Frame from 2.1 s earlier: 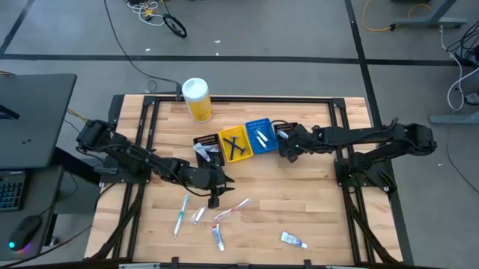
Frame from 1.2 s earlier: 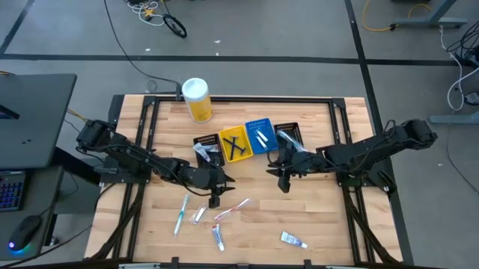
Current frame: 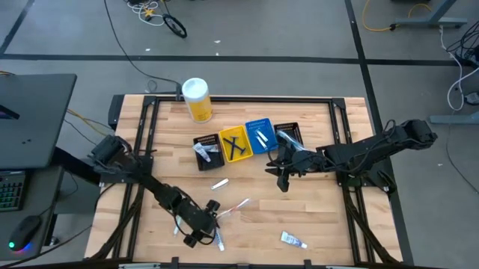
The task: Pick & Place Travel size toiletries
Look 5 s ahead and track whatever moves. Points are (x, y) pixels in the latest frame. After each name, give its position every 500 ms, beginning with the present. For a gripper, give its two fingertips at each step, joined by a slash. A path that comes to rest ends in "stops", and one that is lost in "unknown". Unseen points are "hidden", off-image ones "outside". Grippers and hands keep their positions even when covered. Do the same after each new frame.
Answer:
small toothpaste tube: (218, 238) (218, 238) (220, 238) (223, 239) (226, 240) (230, 238) (231, 238) (232, 238) (232, 237) (233, 232) (236, 214)
robot's left gripper: (219, 229)/(213, 238) (219, 230)/(213, 239) (219, 230)/(212, 238) (219, 231)/(215, 238) (223, 227)/(219, 234) (223, 228)/(220, 234) (229, 228)/(223, 238) (232, 235)/(226, 245) (229, 231)/(224, 241) (231, 233)/(229, 235) (234, 226)/(233, 228)
robot's right gripper: (265, 170)/(267, 165) (265, 170)/(266, 165) (265, 170)/(266, 165) (265, 170)/(266, 165) (265, 170)/(266, 165) (264, 170)/(265, 165) (260, 167)/(261, 162) (260, 169)/(262, 162) (263, 176)/(264, 166) (270, 191)/(270, 181) (273, 201)/(274, 191)

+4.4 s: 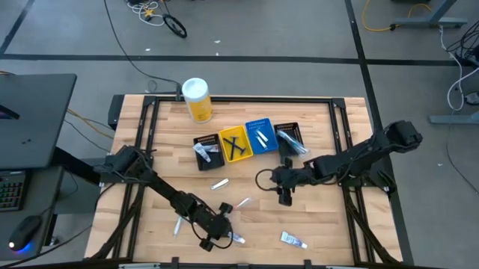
small toothpaste tube: (233, 236) (235, 218) (238, 199) hidden hidden hidden hidden hidden hidden (207, 145) (207, 145)
black plastic basket: (209, 152) (209, 152) (209, 152) (202, 146) stops
robot's left gripper: (231, 232)/(229, 236) (233, 230)/(232, 232) (237, 204)/(236, 206) (216, 159)/(216, 161) (205, 147)/(205, 149) (188, 144)/(188, 146) (188, 144)/(188, 148) (188, 141)/(189, 149) (196, 145)/(197, 152) (210, 169)/(211, 177) (217, 179)/(217, 186)
robot's right gripper: (270, 189)/(270, 179) (272, 197)/(272, 187) (276, 205)/(276, 195) (273, 201)/(274, 191) (273, 201)/(274, 191) (272, 201)/(274, 191) (272, 201)/(274, 191) (272, 201)/(274, 191) (272, 201)/(274, 191) (276, 214)/(275, 204) (289, 227)/(288, 217)

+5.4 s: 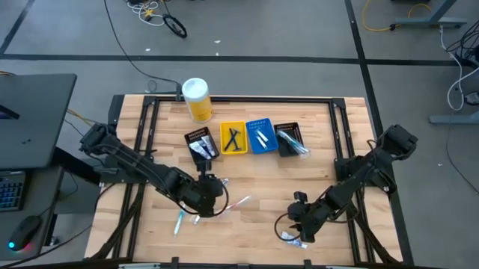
silver nail clipper: (219, 184) (219, 184) (219, 184) hidden hidden hidden hidden hidden (244, 185) (247, 183) (249, 181)
robot's left gripper: (221, 183)/(221, 190) (226, 190)/(227, 197) (230, 193)/(231, 200) (235, 196)/(235, 203) (227, 183)/(229, 189) (219, 181)/(222, 186) (219, 182)/(220, 185) (235, 181)/(236, 183) (243, 184)/(243, 185) (246, 182)/(246, 184) (246, 179)/(247, 181)
robot's right gripper: (290, 228)/(289, 218) (291, 227)/(289, 218) (291, 227)/(289, 217) (281, 219)/(280, 208) (267, 202)/(269, 192) (265, 197)/(267, 187) (265, 199)/(266, 189) (256, 185)/(259, 176) (250, 190)/(250, 180) (250, 185)/(250, 180) (250, 183)/(250, 180)

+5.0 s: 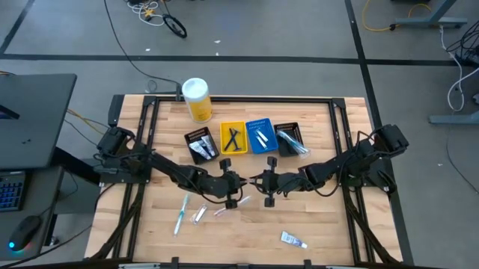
silver nail clipper: (249, 181) (252, 178) (264, 152) (264, 141) (262, 137) stops
wrapped red toothbrush: (233, 206) (233, 206) (233, 206) (233, 206) (233, 206) (233, 206) (232, 205) (230, 200) (230, 197) (233, 191) (235, 188)
robot's left gripper: (246, 179)/(247, 181) (246, 172)/(247, 179) (246, 172)/(247, 178) (246, 172)/(247, 178) (245, 187)/(246, 193) (229, 200)/(229, 208) (221, 202)/(222, 209) (225, 199)/(225, 200) (229, 191)/(229, 192) (235, 189)/(235, 189) (238, 187)/(239, 187)
robot's right gripper: (250, 183)/(250, 180) (253, 179)/(254, 176) (262, 146)/(265, 144) (267, 139)/(269, 136) (263, 141)/(267, 137) (245, 161)/(246, 155) (246, 180)/(245, 173) (245, 197)/(243, 191) (243, 191)/(242, 184) stops

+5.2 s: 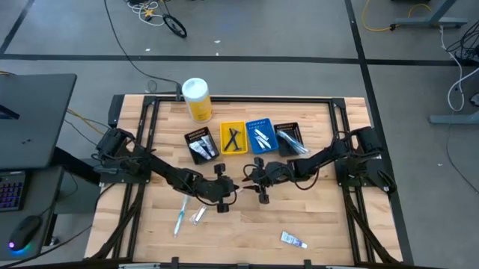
wrapped red toothbrush: (237, 188) (238, 190) (239, 192) (246, 186) (272, 165) (291, 142) (291, 144) stops
robot's left gripper: (238, 187)/(238, 187) (234, 180)/(235, 186) (234, 176)/(235, 182) (234, 175)/(236, 180) (234, 172)/(236, 177) (236, 172)/(238, 176) (236, 172)/(238, 176) (237, 174)/(238, 178) stops
robot's right gripper: (243, 188)/(242, 181) (245, 190)/(244, 184) (248, 190)/(247, 184) (250, 186)/(250, 185) (277, 163)/(278, 162) (297, 142)/(298, 141) (295, 142)/(297, 140) (292, 140)/(294, 138) (284, 140)/(286, 138) (275, 186)/(275, 183) (293, 219)/(293, 216)

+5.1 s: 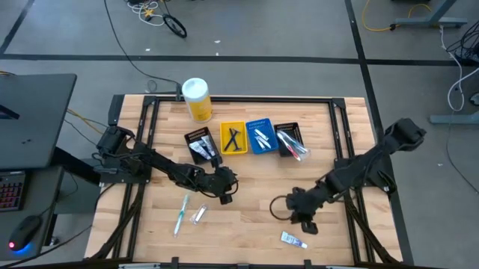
white and blue toothpaste tube: (293, 240) (293, 240) (293, 240) (293, 240) (293, 240) (293, 240) (293, 240) (293, 240) (293, 239) (292, 239) (282, 233)
robot's left gripper: (237, 175)/(238, 180) (240, 171)/(242, 176) (252, 159)/(254, 165) stops
robot's right gripper: (292, 224)/(292, 221) (300, 241)/(300, 237) (306, 244)/(306, 240) (305, 245)/(306, 241) (301, 240)/(302, 237) (310, 244)/(312, 241) (310, 249)/(313, 240) (306, 253)/(309, 243) (303, 251)/(305, 240) (303, 245)/(303, 240) (292, 242)/(293, 239)

